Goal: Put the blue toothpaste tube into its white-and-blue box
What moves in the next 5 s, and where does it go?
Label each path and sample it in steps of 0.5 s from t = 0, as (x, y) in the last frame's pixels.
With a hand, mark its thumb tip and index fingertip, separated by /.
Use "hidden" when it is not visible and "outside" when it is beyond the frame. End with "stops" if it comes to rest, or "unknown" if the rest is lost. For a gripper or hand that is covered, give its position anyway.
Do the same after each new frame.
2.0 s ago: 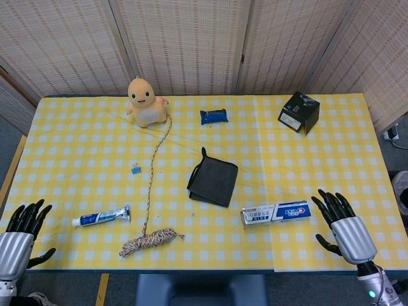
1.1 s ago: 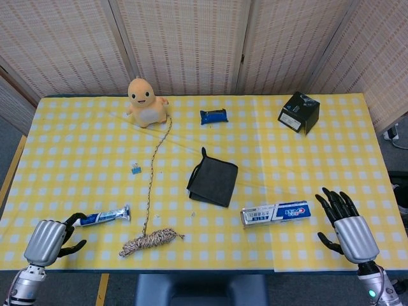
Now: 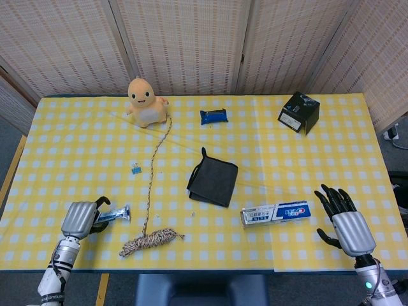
blue toothpaste tube: (103, 217) (103, 217) (103, 217) (103, 218) (104, 216) (115, 216) (128, 219) (122, 222) stops
left robot hand: (108, 222)/(109, 203) (115, 222)/(117, 205) (118, 222)/(120, 206) (119, 221)/(120, 208) (120, 219)/(121, 207) (123, 219)/(122, 205) (122, 223)/(121, 207) (117, 226)/(117, 211) stops
right robot hand: (317, 229)/(315, 191) (319, 228)/(317, 190) (321, 230)/(319, 191) (323, 230)/(321, 192) (323, 232)/(320, 193) (314, 232)/(311, 193) (300, 231)/(294, 193) (292, 227)/(281, 197) (290, 224)/(280, 198) (287, 225)/(278, 199) (286, 225)/(277, 203)

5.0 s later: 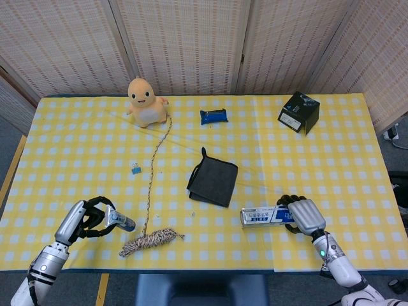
blue toothpaste tube: (119, 220) (119, 219) (117, 217) (115, 210) (122, 202) (132, 196) (144, 194) (156, 194) (167, 194) (168, 191) (173, 193)
white-and-blue toothpaste box: (275, 215) (273, 218) (272, 216) (269, 212) (257, 210) (241, 207) (220, 207) (207, 207) (199, 208) (198, 207) (203, 204)
left robot hand: (115, 224)/(115, 209) (114, 224)/(113, 208) (112, 222)/(111, 206) (110, 215)/(108, 199) (117, 208)/(115, 190) (127, 203)/(125, 183) (138, 201)/(137, 180) (152, 202)/(151, 181) (163, 201)/(162, 180) stops
right robot hand: (286, 225)/(277, 203) (284, 226)/(277, 206) (282, 225)/(277, 205) (279, 221)/(276, 202) (267, 220)/(264, 200) (251, 218)/(250, 198) (230, 218)/(231, 196) (216, 219)/(221, 196) (207, 219)/(214, 196) (205, 219)/(212, 195) (209, 216)/(213, 192)

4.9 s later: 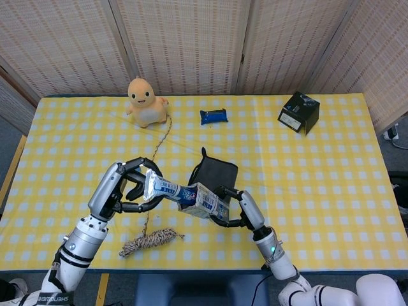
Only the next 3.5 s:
blue toothpaste tube: (172, 191) (178, 198) (188, 204) (196, 206) hidden hidden hidden hidden
white-and-blue toothpaste box: (204, 203) (199, 206) (197, 207) (200, 208) (220, 211) (238, 217) (244, 220) (245, 221)
left robot hand: (163, 196)/(162, 177) (170, 204)/(169, 184) (174, 213)/(170, 166) (171, 215)/(164, 148) (133, 200)/(133, 161) (91, 212)/(94, 169) (80, 219)/(83, 177) (80, 221)/(82, 178)
right robot hand: (210, 215)/(214, 191) (206, 218)/(209, 194) (204, 220)/(208, 195) (208, 221)/(210, 195) (230, 222)/(230, 198) (249, 226)/(245, 206) (255, 229)/(250, 205) (257, 228)/(249, 193)

